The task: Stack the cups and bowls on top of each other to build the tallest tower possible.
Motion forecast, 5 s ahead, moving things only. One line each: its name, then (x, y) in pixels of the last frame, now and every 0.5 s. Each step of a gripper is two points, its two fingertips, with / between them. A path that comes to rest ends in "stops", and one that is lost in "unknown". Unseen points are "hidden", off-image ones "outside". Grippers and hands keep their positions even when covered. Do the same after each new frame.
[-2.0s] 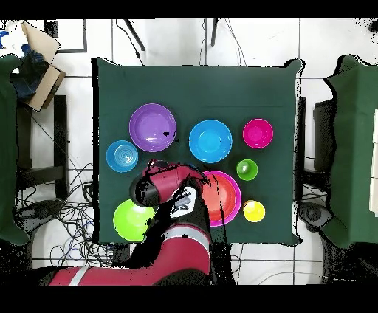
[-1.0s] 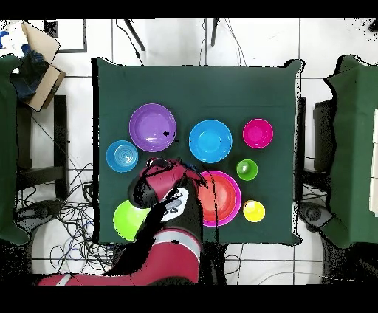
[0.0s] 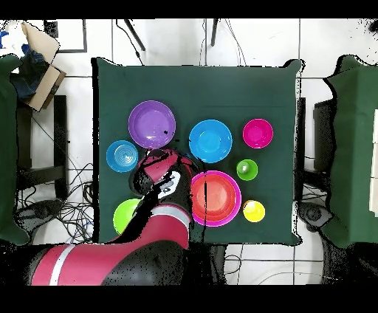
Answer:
gripper: (162, 145)/(172, 146) (161, 143)/(171, 143) (160, 143)/(172, 144) (158, 141)/(169, 142) (157, 141)/(168, 142) (155, 142)/(166, 143) (153, 141)/(165, 143) (152, 140)/(164, 142) (152, 129)/(164, 131) (153, 126)/(164, 128) (158, 128)/(168, 129)

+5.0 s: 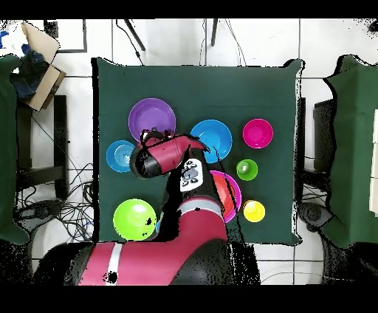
purple bowl: (152, 122) (158, 123) (158, 123) (158, 123) (158, 123) (158, 123) (158, 123) (157, 121) (153, 126) (151, 128) (153, 137)
gripper: (155, 127)/(166, 128) (159, 128)/(169, 129) (155, 128)/(166, 129) (149, 126)/(160, 127) (154, 124)/(165, 125) (167, 129)/(178, 130) (168, 135)/(179, 136) (163, 139)/(174, 140) (172, 137)/(172, 137) stops

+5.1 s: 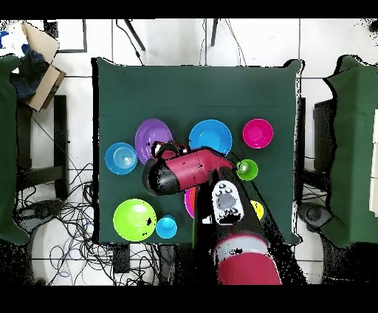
purple bowl: (154, 142) (152, 155) (141, 140) (142, 138) (145, 146) (144, 155) (145, 157) (156, 159) (166, 160) (174, 151) (190, 152)
gripper: (172, 140)/(172, 140) (176, 153)/(176, 153) (165, 142)/(165, 142) (164, 134)/(164, 134) (169, 139)/(169, 139) (167, 149)/(167, 149) (168, 149)/(168, 149) (180, 151)/(180, 151) (191, 150)/(191, 150) (197, 136)/(197, 136) (210, 135)/(210, 135)

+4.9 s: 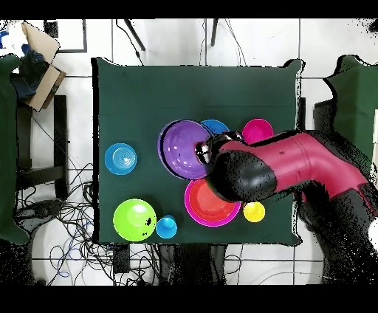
purple bowl: (187, 149) (220, 173) (229, 192) (223, 198) (215, 198) (213, 198) (213, 198) (213, 198) hidden (213, 198) (213, 198)
gripper: (209, 135)/(209, 135) (246, 157)/(246, 157) (258, 183)/(258, 183) (247, 190)/(247, 190) (235, 190)/(249, 185) (234, 190)/(247, 185) (229, 190)/(242, 184) (208, 183)/(221, 176) (187, 159)/(200, 151) (162, 123)/(176, 116) (148, 103)/(162, 97)

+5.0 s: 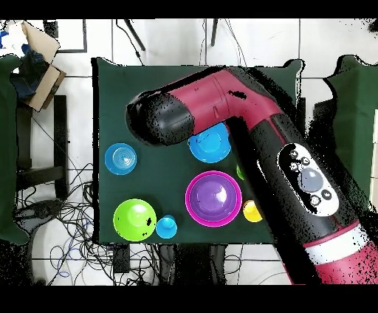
gripper: (147, 104)/(161, 97) (158, 96)/(172, 92) (168, 88)/(181, 85) (171, 84)/(184, 80) (173, 81)/(187, 79) (173, 83)/(186, 81) (188, 86)/(201, 82) (202, 96)/(215, 92) (197, 104)/(209, 100) (188, 112)/(200, 107) (185, 121)/(196, 115)

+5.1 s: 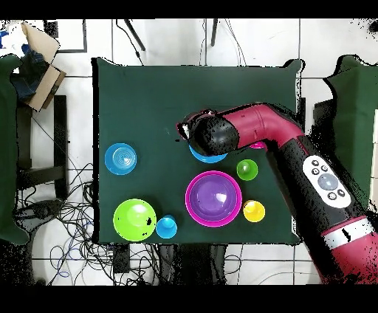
gripper: (185, 122)/(196, 116) (184, 125)/(195, 119) (179, 130)/(190, 125) (176, 133)/(186, 128) (176, 135)/(186, 130) (184, 132)/(194, 126) (190, 125)/(200, 119) (179, 126)/(189, 119) (177, 129)/(187, 123) (186, 129)/(196, 124) (189, 128)/(199, 122)

